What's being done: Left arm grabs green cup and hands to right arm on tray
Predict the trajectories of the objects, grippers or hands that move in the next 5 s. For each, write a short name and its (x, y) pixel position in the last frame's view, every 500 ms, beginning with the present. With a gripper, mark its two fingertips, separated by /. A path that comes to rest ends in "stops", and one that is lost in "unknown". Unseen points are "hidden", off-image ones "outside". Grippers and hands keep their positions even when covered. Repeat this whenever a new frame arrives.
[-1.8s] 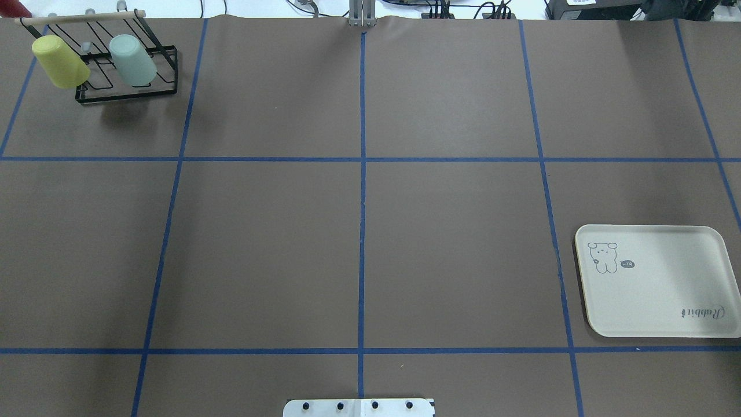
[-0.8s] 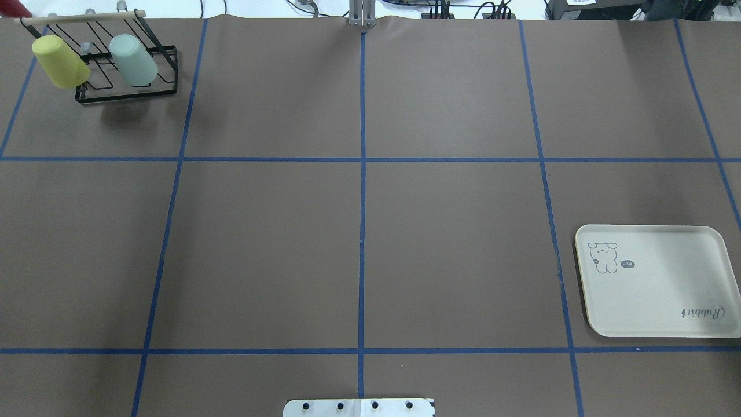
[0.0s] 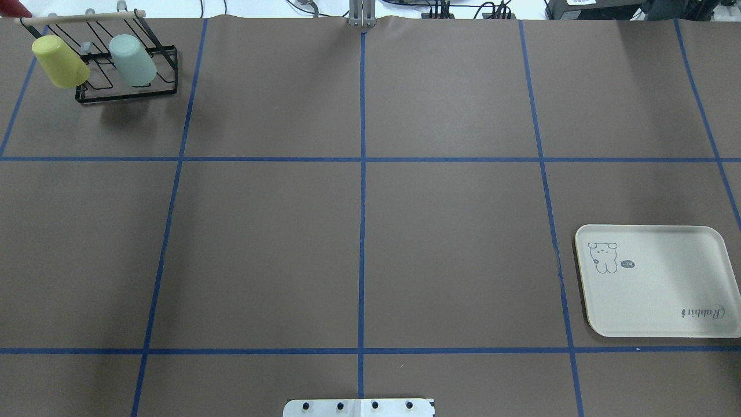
pale green cup: (133, 60) (133, 60) (133, 60) (133, 60) (133, 60) (133, 60) (133, 60) (133, 60) (133, 60) (132, 58) (121, 42)
robot's left gripper: outside outside outside outside (42, 86)/(91, 92) (96, 67)/(141, 74) (103, 58)/(147, 67) (106, 55)/(149, 64) (108, 52)/(149, 61) (113, 52)/(146, 59) (101, 29)/(132, 34)
robot's right gripper: outside outside outside outside outside (737, 207)/outside stops

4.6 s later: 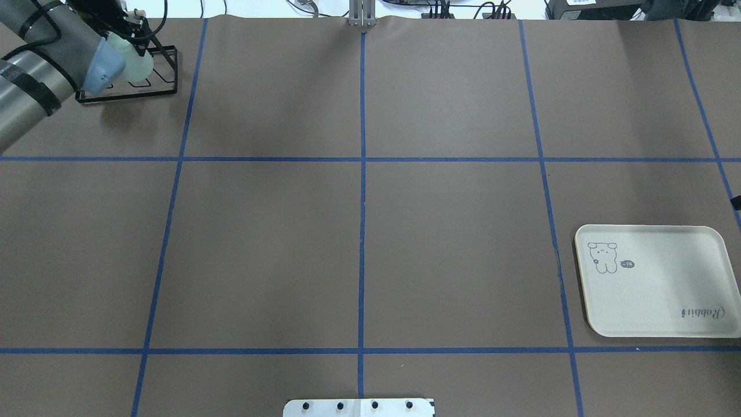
pale green cup: (130, 54) (118, 37) (108, 22) (154, 31) (248, 83) (362, 130) (424, 140) (441, 148) (428, 152) (434, 157) (445, 162)
robot's left gripper: (112, 49)/(142, 55) (97, 21)/(128, 26) (85, 8)/(119, 12) (139, 31)/(174, 26) (269, 102)/(300, 86) (349, 142)/(376, 115) (404, 154)/(424, 117) (422, 166)/(434, 120) (409, 176)/(416, 125) (415, 176)/(419, 124) (426, 185)/(430, 132)
robot's right gripper: (734, 206)/outside (733, 205)/outside (729, 202)/outside (704, 189)/outside (660, 166)/(696, 165) (601, 164)/(632, 170) (557, 171)/(580, 185) (528, 177)/(541, 198) (504, 191)/(504, 218) (492, 186)/(481, 221) (489, 169)/(473, 209)

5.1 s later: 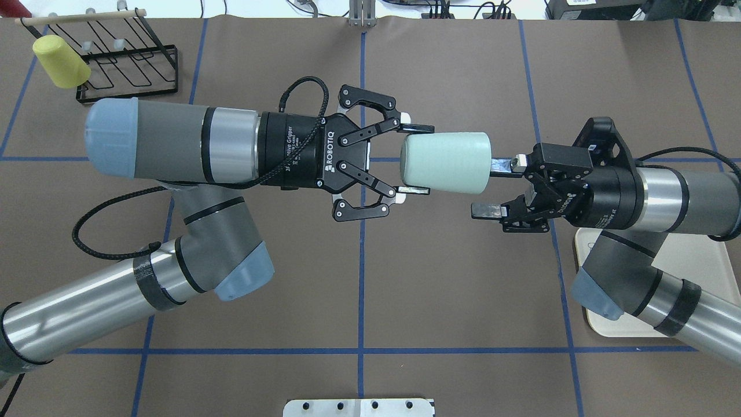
pale green cup: (446, 162) (465, 172) (471, 173) (477, 183) (488, 189) (498, 183) (521, 162) (552, 152) (586, 144) (612, 152) (637, 160)
robot's left gripper: (429, 187)/(433, 134) (448, 196)/(451, 142) (454, 199)/(456, 146) (461, 210)/(462, 157) (458, 218)/(458, 150) (431, 206)/(432, 129) (342, 157)/(345, 84) (274, 114)/(290, 57) (202, 100)/(226, 56) (142, 98)/(174, 61) (111, 92)/(148, 60)
robot's right gripper: (488, 168)/(472, 209) (484, 175)/(468, 213) (480, 186)/(467, 216) (477, 197)/(469, 211) (480, 204)/(479, 206) (492, 196)/(491, 197) (516, 177)/(516, 178) (560, 156)/(560, 156) (591, 157)/(592, 158) (632, 165)/(633, 166) (650, 167)/(651, 168)

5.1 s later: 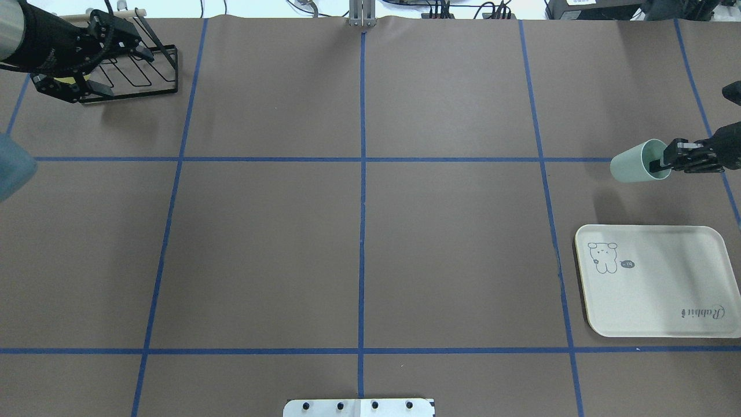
pale green cup: (640, 161) (658, 194) (682, 243) (691, 262) (684, 269) (679, 273) stops
robot's left gripper: (110, 92)/(147, 60) (103, 97)/(142, 66) (96, 101)/(137, 74) (96, 101)/(138, 73) (96, 100)/(138, 73) (97, 100)/(139, 72) (96, 101)/(139, 73) (70, 108)/(118, 87) outside outside outside
robot's right gripper: (651, 166)/(652, 167) (666, 194)/(667, 194) (701, 251)/(703, 251) (702, 264)/(704, 264) (695, 270)/(696, 270) (684, 276)/(695, 274) (679, 266)/(716, 258) (704, 236)/outside outside outside outside

